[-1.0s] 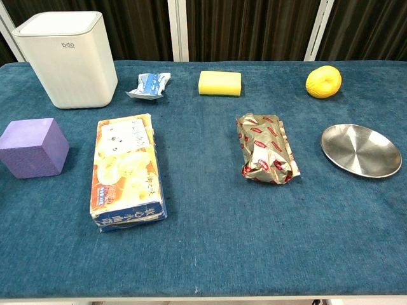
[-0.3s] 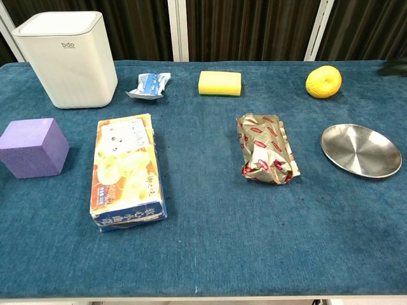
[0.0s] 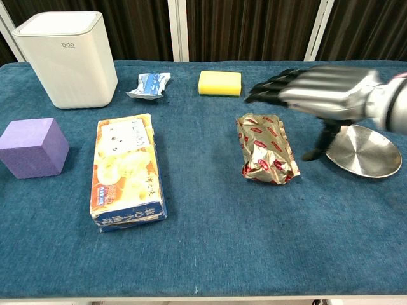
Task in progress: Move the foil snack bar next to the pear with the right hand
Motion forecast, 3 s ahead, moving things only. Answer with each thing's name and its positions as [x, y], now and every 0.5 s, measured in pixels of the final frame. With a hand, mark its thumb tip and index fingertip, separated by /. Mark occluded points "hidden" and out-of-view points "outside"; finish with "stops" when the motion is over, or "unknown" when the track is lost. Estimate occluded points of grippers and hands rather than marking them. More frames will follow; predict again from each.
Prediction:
gold foil snack bar: [266, 149] [263, 151] [274, 121] [317, 100] [333, 96] [324, 103] [322, 105]
yellow pear: hidden [324, 82] hidden [324, 82] [323, 81] [323, 70] [323, 69]
right robot hand: [304, 158]/[246, 100] [280, 174]/[224, 129] [282, 137]/[258, 113] [315, 115]/[306, 88] [327, 109]/[324, 71] [332, 109]/[320, 52] outside

